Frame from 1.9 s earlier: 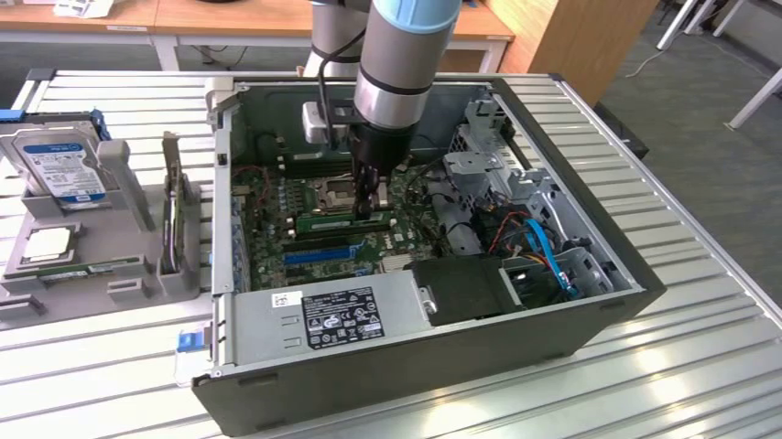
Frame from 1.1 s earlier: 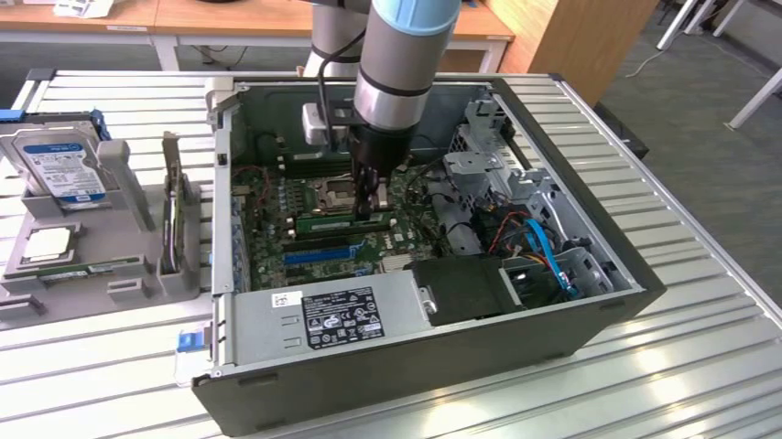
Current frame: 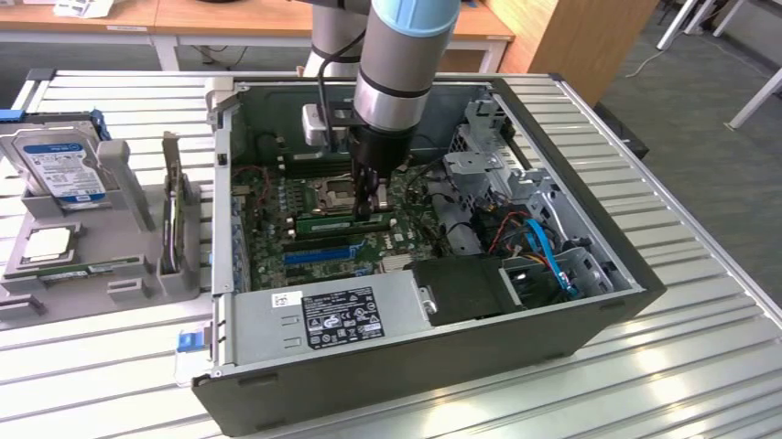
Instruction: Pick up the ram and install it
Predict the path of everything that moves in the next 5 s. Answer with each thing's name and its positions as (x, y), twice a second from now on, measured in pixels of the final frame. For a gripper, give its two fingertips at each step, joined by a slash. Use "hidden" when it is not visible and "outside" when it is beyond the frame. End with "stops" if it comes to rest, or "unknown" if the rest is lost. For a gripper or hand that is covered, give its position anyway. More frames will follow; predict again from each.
black robot gripper: (362, 221)/(362, 216) (362, 221)/(362, 217) (362, 221)/(362, 216) (362, 218)/(362, 213) (363, 215)/(363, 210) (364, 211)/(364, 207) (365, 207)/(365, 202) (365, 205)/(365, 200) (365, 205)/(365, 200) (366, 201)/(366, 196) (367, 197)/(367, 192)

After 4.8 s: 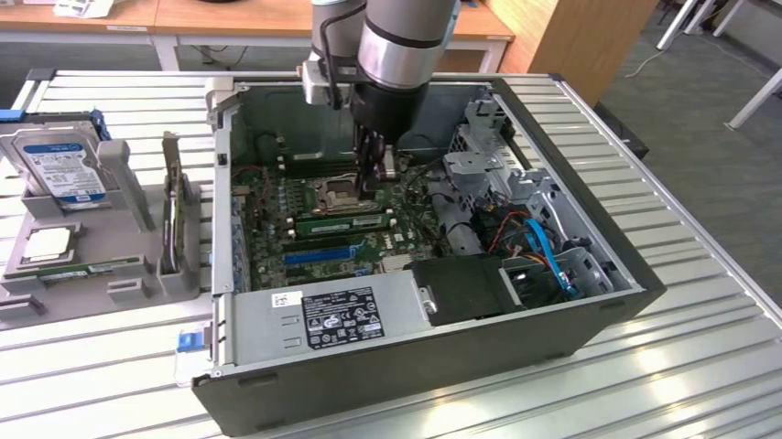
black robot gripper: (367, 199)/(367, 194) (367, 194)/(367, 189) (368, 190)/(368, 185) (369, 186)/(369, 181) (369, 183)/(369, 178) stops

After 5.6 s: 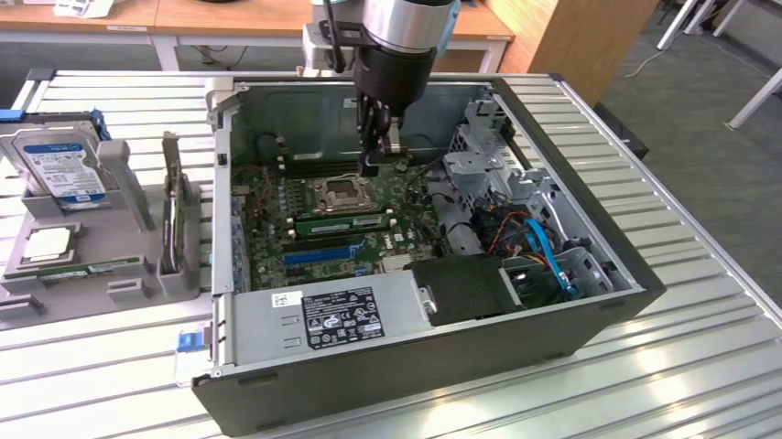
black robot gripper: (369, 177)/(369, 172) (377, 175)/(377, 170) (385, 174)/(385, 169) (393, 173)/(393, 168) (397, 173)/(397, 168) (398, 175)/(398, 170) (398, 177)/(398, 172) (397, 179)/(397, 174) (396, 182)/(396, 177) stops

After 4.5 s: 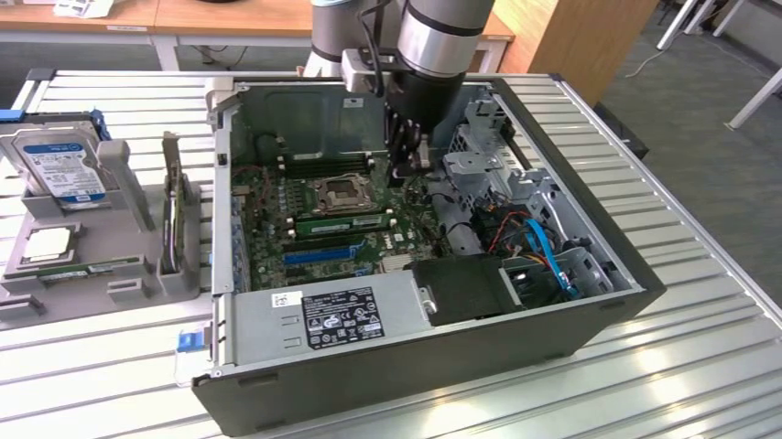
black robot gripper: (396, 185)/(396, 180) (395, 188)/(395, 183) (395, 189)/(395, 185) (394, 191)/(394, 186) (394, 193)/(394, 189) (393, 195)/(393, 190) (392, 197)/(392, 192) stops

